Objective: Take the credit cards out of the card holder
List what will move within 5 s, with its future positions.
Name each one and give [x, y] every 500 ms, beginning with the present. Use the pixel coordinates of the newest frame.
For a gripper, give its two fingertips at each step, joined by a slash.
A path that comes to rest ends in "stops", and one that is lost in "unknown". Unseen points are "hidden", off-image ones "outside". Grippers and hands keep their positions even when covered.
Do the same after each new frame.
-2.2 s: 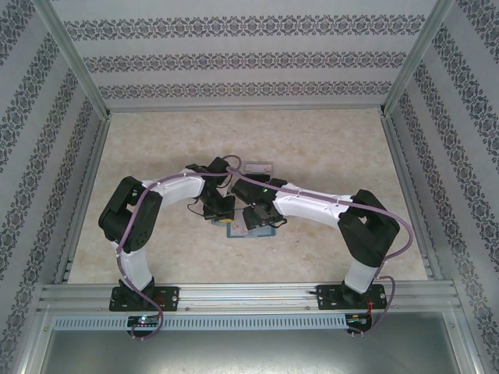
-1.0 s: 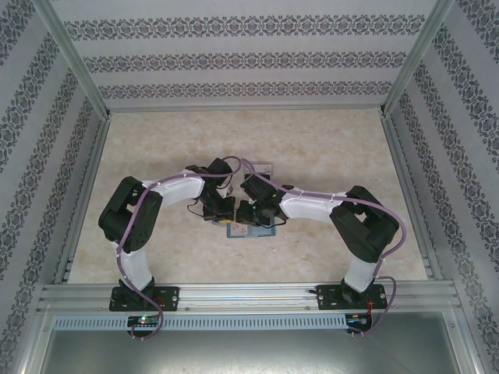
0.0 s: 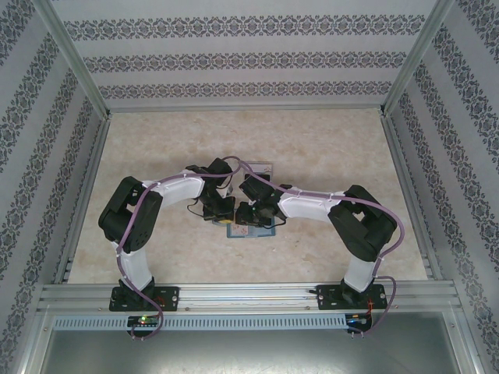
pale pink patterned card: [239, 223] [243, 223] [245, 223] [246, 222] [246, 222] [246, 222] [246, 222] [246, 222] [247, 221] [252, 220] [258, 218]
robot's right gripper: [237, 222]/[245, 223] [240, 223]/[248, 223] [241, 223]/[250, 224] [243, 222]/[252, 223] [243, 222]/[251, 223] [245, 220]/[251, 222] [248, 221]/[254, 223] [247, 222]/[252, 223] [247, 220]/[249, 221] [252, 219]/[252, 220] [259, 217]/[259, 217]

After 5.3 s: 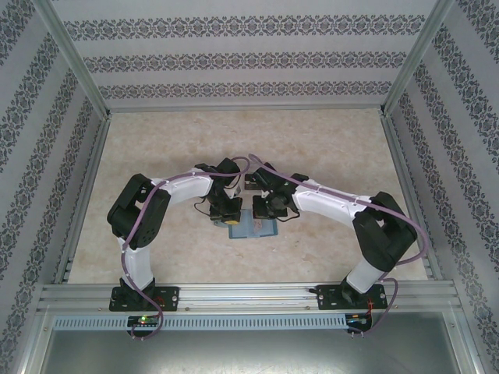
pale pink patterned card: [261, 217] [263, 214] [265, 211] [267, 208] [269, 185] [265, 172] [260, 164] [259, 167] stops
robot's left gripper: [239, 222]/[239, 222] [239, 222]/[239, 222] [239, 221]/[239, 221] [239, 213]/[239, 213] [228, 218]/[230, 217] [221, 221]/[223, 220] [220, 220]/[222, 220] [219, 220]/[222, 220] [219, 220]/[222, 220] [209, 214]/[224, 212] [200, 202]/[226, 200]
robot's right gripper: [257, 215]/[257, 215] [250, 218]/[253, 218] [252, 218]/[252, 218] [261, 207]/[261, 207] [268, 189]/[268, 189] [266, 170]/[266, 170] [260, 160]/[260, 160] [259, 164]/[259, 164] [259, 168]/[260, 165] [268, 164]/[271, 152] [276, 187]/[287, 166]

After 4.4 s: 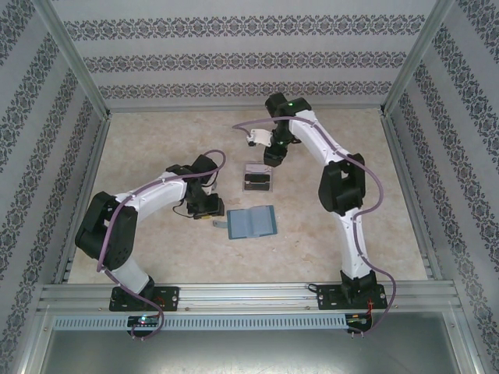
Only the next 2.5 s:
robot's left gripper: [213, 216]/[222, 215] [204, 204]/[230, 202] [175, 187]/[200, 188] [150, 180]/[177, 181] [147, 173]/[174, 173] [149, 171]/[176, 172]
robot's right gripper: [266, 163]/[268, 155] [273, 181]/[282, 159] [301, 187]/[323, 173] [312, 173]/[338, 167] [326, 169]/[353, 170] [326, 167]/[353, 168]

